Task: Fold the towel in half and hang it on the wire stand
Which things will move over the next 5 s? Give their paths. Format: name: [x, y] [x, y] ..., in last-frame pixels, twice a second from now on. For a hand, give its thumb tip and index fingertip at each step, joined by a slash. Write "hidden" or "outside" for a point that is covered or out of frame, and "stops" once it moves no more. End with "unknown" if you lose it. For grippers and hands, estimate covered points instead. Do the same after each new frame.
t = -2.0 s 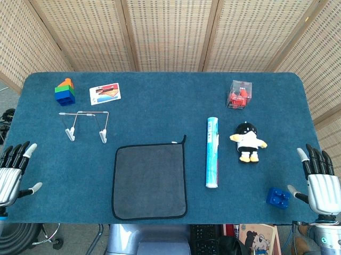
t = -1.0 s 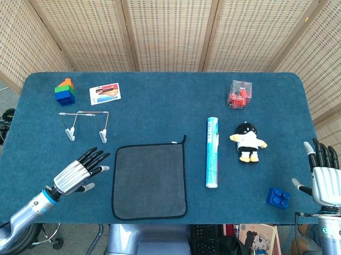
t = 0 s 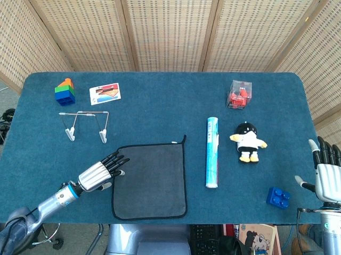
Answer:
grey and blue towel: [150, 181] [150, 181] [150, 182] [148, 182] [147, 182] [153, 181] [160, 180] [163, 179] [163, 180] [166, 182] [166, 182]
left robot hand: [111, 184]/[124, 174] [114, 183]/[126, 174] [116, 183]/[125, 177] [114, 183]/[121, 178] [114, 181]/[120, 177] [143, 181]/[149, 177] [164, 175]/[170, 172] [174, 171]/[184, 166] [173, 172]/[197, 157] [159, 171]/[182, 152] [146, 165]/[159, 150]
right robot hand: [296, 176]/[310, 140] [298, 176]/[313, 140] [298, 177]/[314, 140] [298, 177]/[313, 140] [297, 177]/[312, 141] [297, 178]/[312, 141] [298, 177]/[313, 141] [301, 177]/[317, 140] [301, 177]/[317, 140] [300, 178]/[315, 141] [299, 178]/[314, 141]

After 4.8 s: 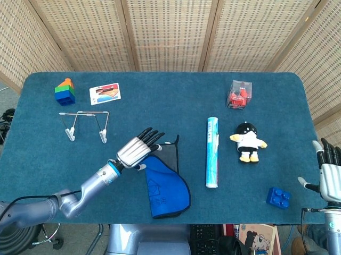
left robot hand: [145, 166]/[161, 149] [147, 163]/[156, 151] [152, 159]/[158, 150] [156, 152]/[163, 145] [161, 147]/[168, 138] [162, 148]/[176, 127] [154, 150]/[163, 128] [148, 151]/[151, 136] [149, 152]/[151, 139] stops

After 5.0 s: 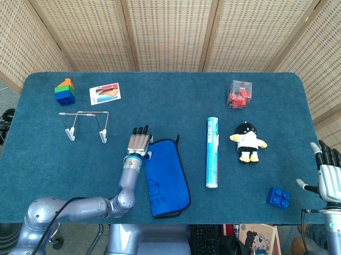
grey and blue towel: [167, 180] [167, 180] [167, 181] [168, 179] [165, 163] [152, 127] [126, 102] [93, 99] [75, 108] [72, 121] [71, 128]
left robot hand: [151, 153]/[152, 141] [152, 154]/[153, 141] [152, 156]/[153, 147] [154, 155]/[155, 146] [150, 144]/[152, 134] [137, 120]/[137, 109] [109, 99]/[107, 87] [72, 97]/[69, 85] [48, 110]/[46, 99] [43, 130]/[41, 119] [43, 141]/[40, 133]
right robot hand: [297, 180]/[311, 143] [297, 180]/[311, 143] [297, 180]/[311, 143] [296, 180]/[309, 144] [294, 181]/[307, 144] [292, 181]/[304, 145] [290, 182]/[301, 145] [288, 183]/[297, 146] [285, 184]/[294, 147] stops

